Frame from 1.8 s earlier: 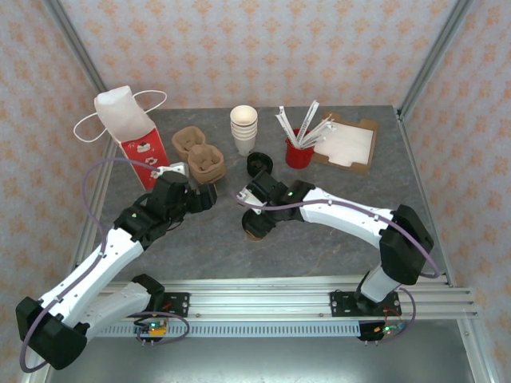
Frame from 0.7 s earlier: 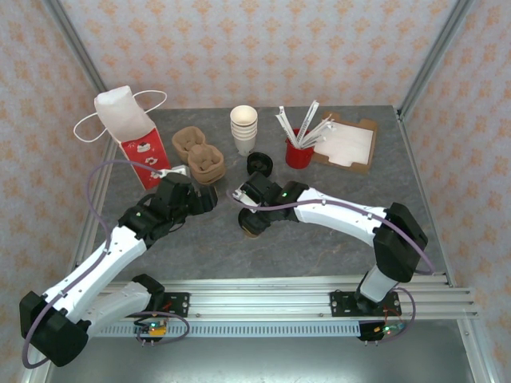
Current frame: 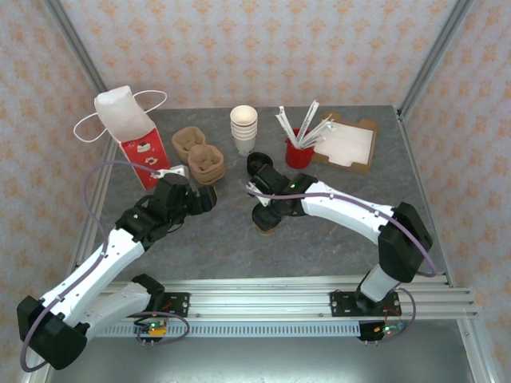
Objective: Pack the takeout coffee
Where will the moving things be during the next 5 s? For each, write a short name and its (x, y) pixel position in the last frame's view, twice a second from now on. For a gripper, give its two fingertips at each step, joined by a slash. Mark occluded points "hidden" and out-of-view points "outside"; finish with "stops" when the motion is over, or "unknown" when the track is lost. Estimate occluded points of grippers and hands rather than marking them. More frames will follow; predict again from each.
brown coffee cup with black lid: (266, 218) (275, 214) (287, 209) (299, 207) stops
robot's left gripper: (185, 197)/(210, 192) (187, 199)/(212, 194) (188, 199)/(213, 194) (189, 200)/(214, 194) (189, 200)/(214, 195) (188, 175)/(211, 171) (194, 152)/(209, 149) (193, 150)/(206, 146) stops
robot's right gripper: (262, 221)/(276, 208) (266, 219)/(282, 206) (281, 208)/(299, 198) (294, 206)/(314, 198) (293, 206)/(317, 198) (279, 179)/(304, 170) (271, 182)/(294, 172) (269, 184)/(292, 173) (263, 186)/(285, 175) stops

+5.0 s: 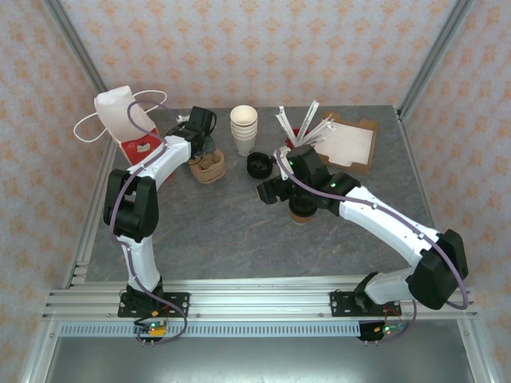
brown pulp cup carrier: (199, 149) (200, 149) (200, 149) (200, 149) (200, 148) (199, 147) (230, 186) (262, 224) (265, 226) (267, 227) (270, 228)
robot's left gripper: (193, 150)/(205, 145) (192, 151)/(204, 147) (192, 152)/(203, 147) (192, 152)/(202, 149) (194, 150)/(202, 148) (196, 146)/(204, 145) (217, 164)/(226, 164) (256, 223)/(266, 224) (264, 225)/(273, 228) (265, 225)/(276, 229) (261, 220)/(280, 227)
robot's right gripper: (262, 188)/(284, 177) (261, 189)/(283, 178) (261, 189)/(283, 178) (261, 190)/(283, 178) (261, 191)/(283, 180) (261, 191)/(283, 180) (285, 169)/(310, 164) (319, 159)/(348, 160) (319, 167)/(347, 168) stops

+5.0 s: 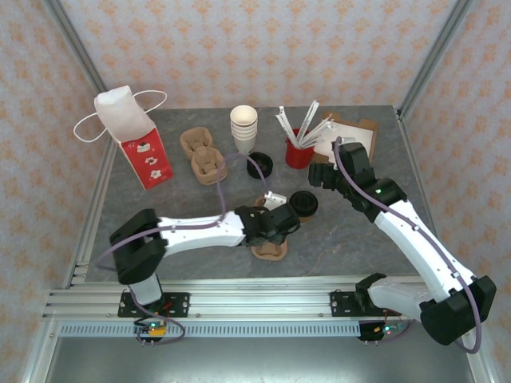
red and white paper bag: (134, 138) (134, 138) (134, 138) (134, 138) (130, 146) (130, 170) (152, 179) (174, 188) (196, 197) (200, 198) (203, 198)
robot's left gripper: (262, 221)/(280, 227) (155, 133)/(179, 127) (138, 129)/(157, 123) (144, 117)/(153, 115) (143, 131)/(143, 131) (140, 167)/(141, 167) (159, 184)/(159, 184) (189, 196)/(189, 196) (198, 191)/(198, 191) (212, 176)/(230, 186) (273, 206)/(290, 215)
robot's right gripper: (316, 169)/(344, 169) (286, 171)/(312, 165) (267, 179)/(291, 170) (261, 183)/(284, 174) (255, 188)/(277, 178) (244, 191)/(263, 177) (267, 177)/(290, 169) (280, 171)/(305, 167) (283, 172)/(308, 168) (286, 171)/(312, 168) (329, 155)/(355, 163)

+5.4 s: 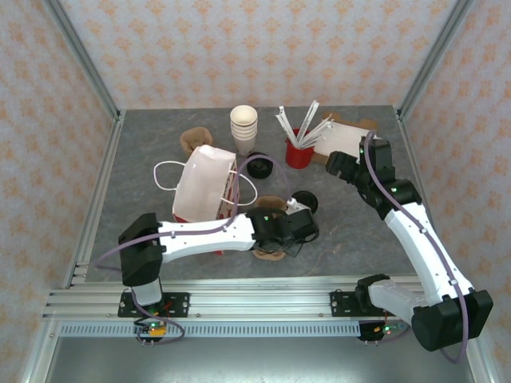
brown pulp cup carrier: (270, 228) (277, 227) (276, 226) (270, 227) (261, 224) (256, 222) (256, 222) (256, 222) (256, 222) (259, 226) (260, 230)
robot's left gripper: (285, 234)/(296, 240) (293, 254)/(301, 260) (284, 245)/(292, 251) (271, 225)/(279, 229) (258, 220)/(267, 225) (251, 215)/(263, 219) (248, 217)/(260, 220) (250, 217)/(263, 220) (250, 218)/(262, 221) (253, 220)/(263, 222) (254, 225)/(266, 229)

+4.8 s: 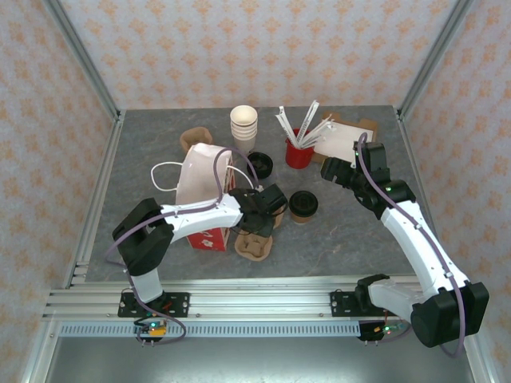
brown pulp cup carrier: (260, 228) (260, 232) (260, 232) (260, 232) (263, 233) (265, 230) (251, 206) (221, 162) (201, 165) (200, 170) (200, 174)
robot's left gripper: (255, 225)/(265, 228) (252, 226)/(265, 230) (254, 229)/(267, 233) (254, 230)/(266, 234) (256, 230)/(265, 233) (262, 231)/(270, 235) (276, 201)/(284, 206) (218, 161)/(228, 163) (195, 164)/(205, 164) (196, 171)/(205, 172) (198, 173)/(207, 174)
robot's right gripper: (329, 166)/(354, 174) (327, 167)/(353, 175) (327, 166)/(353, 174) (327, 166)/(353, 174) (327, 166)/(352, 174) (326, 167)/(351, 174) (325, 160)/(350, 167) (286, 160)/(308, 160) (241, 181)/(253, 179) (245, 180)/(249, 180) (247, 180)/(248, 179)

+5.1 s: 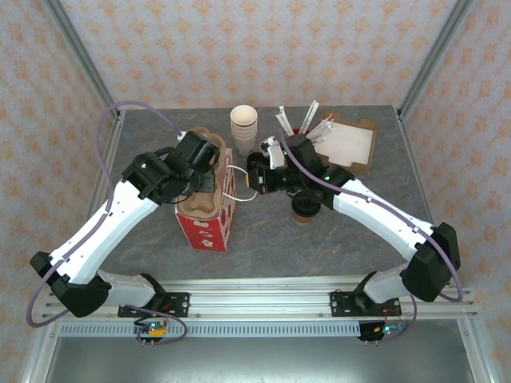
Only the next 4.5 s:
brown pulp cup carrier: (200, 175) (202, 179) (203, 183) (203, 189) (203, 191) (203, 196) (203, 203) (205, 208) (206, 212) (207, 215)
robot's left gripper: (198, 175)/(207, 175) (198, 178)/(207, 178) (199, 184)/(207, 184) (199, 190)/(207, 190) (199, 193)/(207, 193) (200, 198)/(208, 198) (201, 202)/(209, 202) (203, 204)/(211, 205) (205, 206)/(213, 207) (207, 208)/(215, 209)
robot's right gripper: (247, 180)/(248, 180) (247, 180)/(248, 180) (247, 179)/(248, 179) (246, 180)/(246, 180) (245, 179)/(246, 179) (243, 178)/(250, 177) (248, 175)/(261, 171) (254, 175)/(272, 170) (258, 175)/(277, 170) (258, 176)/(277, 171)

